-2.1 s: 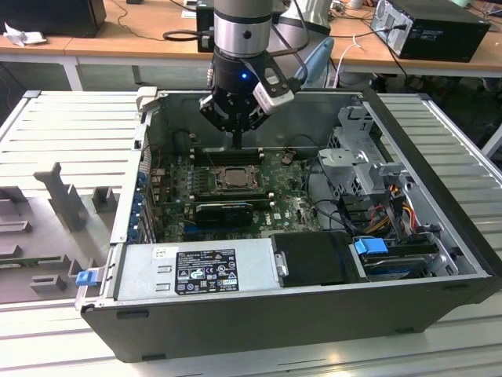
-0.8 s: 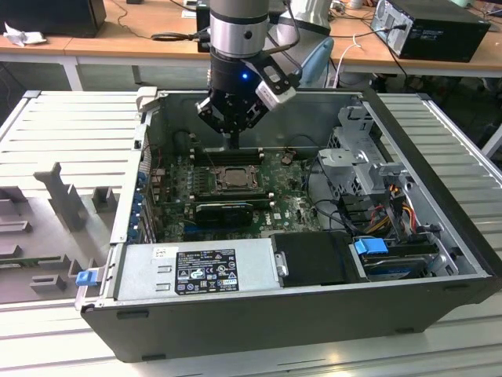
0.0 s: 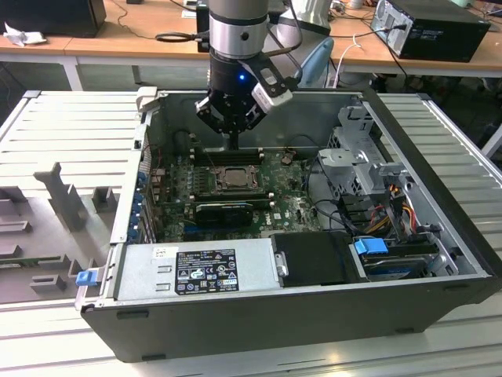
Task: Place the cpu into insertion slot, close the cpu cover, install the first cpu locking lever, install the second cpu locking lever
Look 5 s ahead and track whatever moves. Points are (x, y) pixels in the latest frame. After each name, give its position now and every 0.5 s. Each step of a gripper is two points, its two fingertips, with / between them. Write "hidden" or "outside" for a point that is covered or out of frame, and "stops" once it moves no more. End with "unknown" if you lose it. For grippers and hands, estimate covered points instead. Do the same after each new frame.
gripper: (233, 150)/(232, 150) (228, 150)/(228, 150) (228, 151)/(228, 151) (228, 152)/(228, 152) (223, 152)/(222, 152) (209, 153)/(209, 153) (197, 157)/(197, 157) (195, 152)/(194, 152) (197, 150)/(197, 150) stops

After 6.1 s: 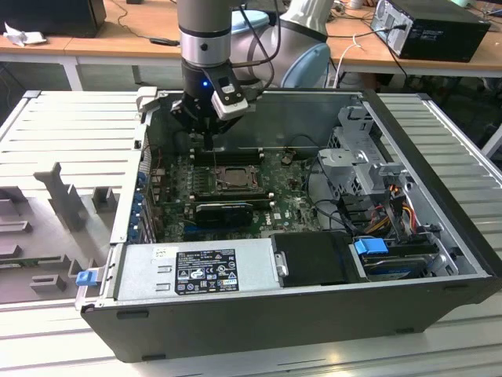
metal CPU locking lever: (215, 158) (219, 158) (222, 159) (226, 159) (230, 160) stops
gripper: (209, 150)/(209, 150) (215, 150)/(214, 150) (220, 150)/(220, 150) (225, 150)/(225, 150) (229, 150)/(229, 150) (232, 150)/(232, 150) (238, 150)/(238, 150) (241, 148)/(241, 148) (241, 151)/(240, 151) (238, 153)/(238, 153) (238, 156)/(238, 156)

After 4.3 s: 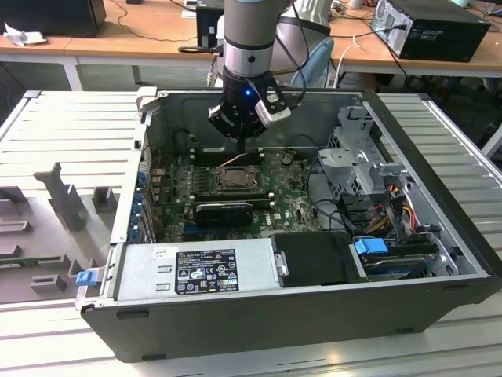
gripper: (240, 153)/(239, 153) (238, 155)/(238, 155) (238, 157)/(238, 157) (238, 157)/(238, 157) (239, 158)/(239, 158) (239, 158)/(239, 158) (239, 159)/(239, 159) (239, 159)/(239, 159) (240, 160)/(240, 160) stops

